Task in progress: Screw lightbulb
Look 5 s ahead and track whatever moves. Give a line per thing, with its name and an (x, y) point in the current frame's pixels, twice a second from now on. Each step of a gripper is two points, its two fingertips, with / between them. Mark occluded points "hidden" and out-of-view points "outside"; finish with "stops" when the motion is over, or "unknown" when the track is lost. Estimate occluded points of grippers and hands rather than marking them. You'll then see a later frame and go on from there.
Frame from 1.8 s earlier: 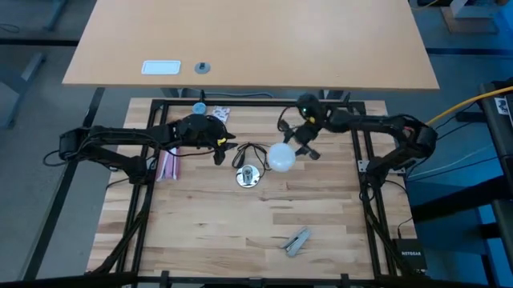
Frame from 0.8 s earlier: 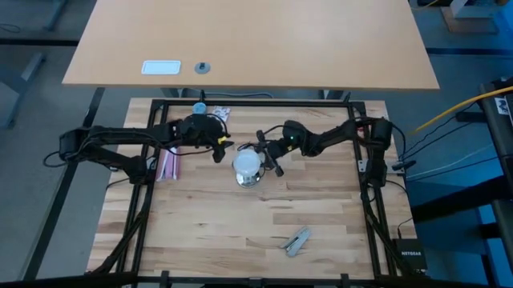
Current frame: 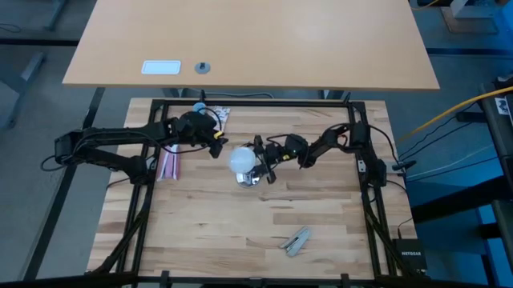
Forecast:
white lightbulb: (244, 162) (244, 166) (243, 161) (240, 160) (235, 162) (237, 154) (244, 158) (241, 162) stops
robot's left gripper: (224, 135)/(228, 140) (224, 135)/(227, 140) (224, 134)/(227, 140) (223, 135)/(227, 140) (214, 142)/(217, 148) (215, 150)/(217, 157) (217, 151)/(219, 158) (223, 153)/(225, 159) (225, 162)/(226, 168) stops

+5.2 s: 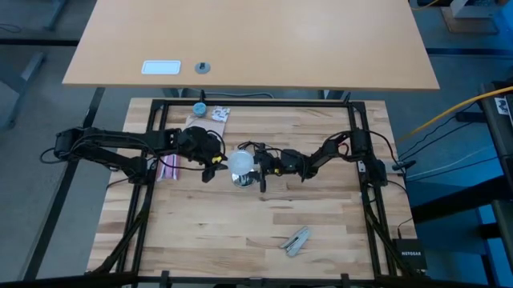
white lightbulb: (241, 164) (241, 163) (239, 162) (238, 161) (231, 152) (215, 140) (211, 137) (210, 136) (210, 146) (209, 156) (209, 166)
robot's left gripper: (228, 160)/(229, 167) (228, 160)/(228, 167) (228, 160)/(228, 167) (228, 160)/(228, 167) (228, 160)/(228, 167) (228, 157)/(228, 165) (224, 131)/(226, 139) (217, 109)/(221, 114) (210, 126)/(214, 130) (205, 146)/(209, 150) (205, 146)/(209, 150)
robot's right gripper: (239, 173)/(240, 165) (236, 178)/(237, 165) (235, 178)/(236, 165) (235, 180)/(235, 167) (236, 180)/(236, 167) (236, 182)/(235, 169) (233, 176)/(233, 163) (233, 173)/(233, 159) (233, 175)/(232, 162) (233, 175)/(232, 162) (222, 185)/(221, 170)

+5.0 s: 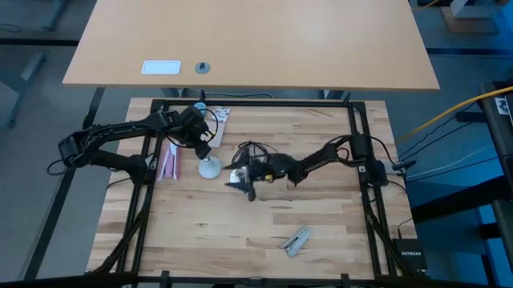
robot's left gripper: (205, 146)/(209, 150) (207, 133)/(210, 137) (206, 142)/(209, 146) (209, 151)/(213, 155) (206, 157)/(209, 161) (205, 138)/(207, 142) (188, 164)/(189, 167) (198, 169)/(200, 172) (208, 148)/(209, 150) (198, 165)/(198, 166) (199, 157)/(200, 158)
robot's right gripper: (222, 185)/(221, 170) (210, 183)/(209, 168) (211, 194)/(210, 180) (213, 188)/(214, 174) (213, 184)/(214, 170) (213, 185)/(214, 172) (210, 185)/(211, 171) (207, 182)/(209, 168) stops

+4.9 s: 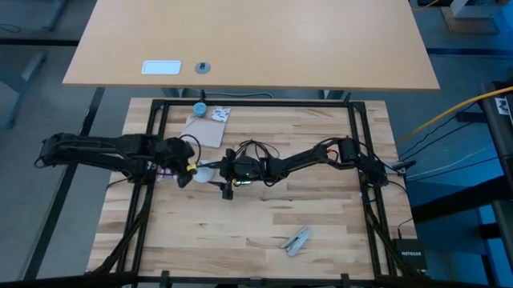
white lightbulb: (203, 170) (200, 156) (184, 204) (168, 253) (164, 251) (160, 250) (158, 248) (157, 247) stops
robot's left gripper: (198, 170)/(198, 170) (196, 133)/(196, 133) (188, 168)/(188, 169) (204, 138)/(204, 139) (213, 158)/(213, 158) (184, 181)/(184, 181) (171, 194)/(172, 197) (165, 204)/(170, 211) (156, 220)/(161, 229) (160, 231)/(165, 240) (161, 233)/(165, 243)
robot's right gripper: (207, 181)/(209, 167) (207, 182)/(208, 168) (207, 184)/(208, 169) (208, 183)/(209, 168) (209, 183)/(208, 168) (215, 185)/(214, 170) (217, 184)/(215, 169) (225, 198)/(220, 183) (225, 202)/(220, 188) stops

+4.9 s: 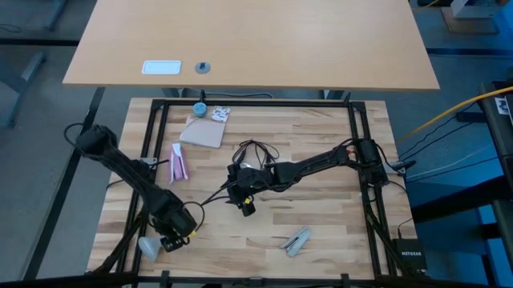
white lightbulb: (155, 245) (155, 244) (155, 243) (157, 240) (170, 223) (203, 201) (215, 188) (214, 189) hidden hidden hidden
robot's left gripper: (162, 234)/(166, 244) (164, 232)/(167, 242) (171, 230)/(171, 238) (172, 231)/(173, 237) (184, 217)/(184, 222) (227, 196)/(226, 201) (232, 190)/(230, 196) (232, 188)/(229, 196) (229, 193)/(226, 203) (218, 207)/(215, 217) (193, 211)/(192, 223)
robot's right gripper: (225, 202)/(220, 188) (225, 203)/(220, 188) (225, 203)/(220, 188) (225, 202)/(220, 188) (226, 182)/(223, 167) (240, 163)/(239, 147) (245, 163)/(243, 148) stops

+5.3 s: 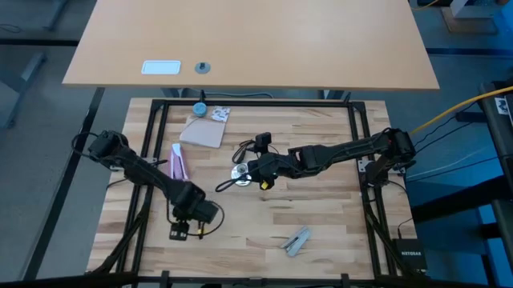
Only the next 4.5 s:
white lightbulb: hidden hidden hidden (191, 171) (202, 168) (210, 166) (216, 167) stops
robot's left gripper: (182, 215)/(180, 227) (187, 193)/(187, 205) (191, 189)/(192, 201) (183, 175)/(187, 186) (193, 173)/(197, 183) (197, 177)/(204, 184) (208, 171)/(217, 175) (212, 171)/(221, 176) (213, 169)/(220, 176) (216, 170)/(220, 174)
robot's right gripper: (248, 164)/(247, 149) (248, 164)/(247, 149) (249, 165)/(247, 150) (249, 165)/(248, 150) (249, 165)/(248, 150) (253, 158)/(253, 143) (275, 150)/(276, 137) (281, 152)/(282, 139) (282, 155)/(283, 142) (280, 163)/(280, 149)

